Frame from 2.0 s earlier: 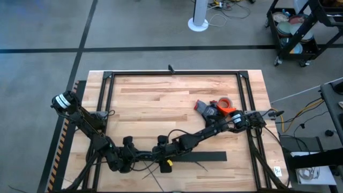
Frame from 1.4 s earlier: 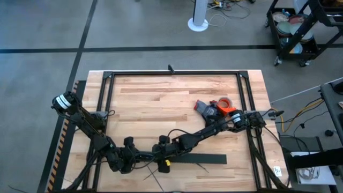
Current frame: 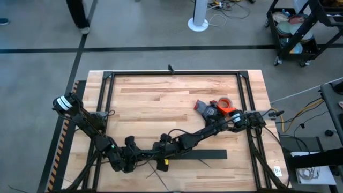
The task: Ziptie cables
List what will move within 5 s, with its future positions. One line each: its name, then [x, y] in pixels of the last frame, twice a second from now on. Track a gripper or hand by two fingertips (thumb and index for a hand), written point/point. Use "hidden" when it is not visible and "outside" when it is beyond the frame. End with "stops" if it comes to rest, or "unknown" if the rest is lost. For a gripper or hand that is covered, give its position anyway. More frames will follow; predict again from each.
human hand on the left: outside outside [8, 19]/[8, 23] [17, 6]/[15, 10] outside outside outside outside outside outside outside

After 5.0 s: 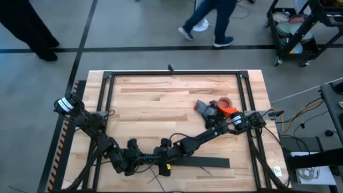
long black slotted cable duct: [180, 160] [180, 160] [181, 160] [180, 153] [180, 153] [179, 153] [178, 154] stops
black zip tie: [153, 174] [154, 174] [154, 173] [158, 170] [159, 169] [158, 170] stops
human hand on the left: outside outside outside [25, 55]/[26, 59] [45, 55]/[46, 60] [89, 49]/[88, 54] [140, 38]/[139, 42] [191, 26]/[189, 31] [214, 29]/[210, 32] [246, 47]/[242, 50] [297, 59]/[292, 63]
human hand on the right: outside [26, 14]/[24, 18] [57, 16]/[61, 15] [66, 11]/[70, 12] [66, 9]/[69, 12] outside outside outside outside outside outside

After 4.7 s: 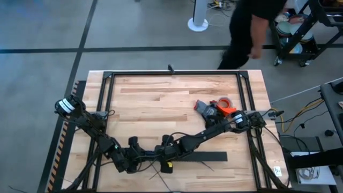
human hand on the left: [260, 55]/[256, 58] [322, 61]/[316, 66] outside outside outside outside outside outside outside outside outside

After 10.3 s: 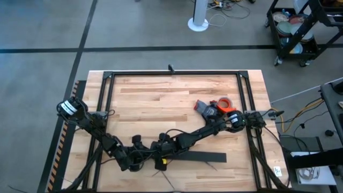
left gripper: [145, 151]/[145, 155] [144, 153]/[144, 158] [144, 154]/[144, 158] [145, 153]/[144, 158] [146, 153]/[146, 157] [147, 152]/[147, 156] [146, 152]/[145, 157] [142, 151]/[142, 158] [140, 152]/[139, 159] stops
human hand on the right: outside outside outside outside outside outside outside [257, 60]/[260, 65] [233, 49]/[236, 53] [193, 30]/[197, 34] [150, 20]/[153, 23]

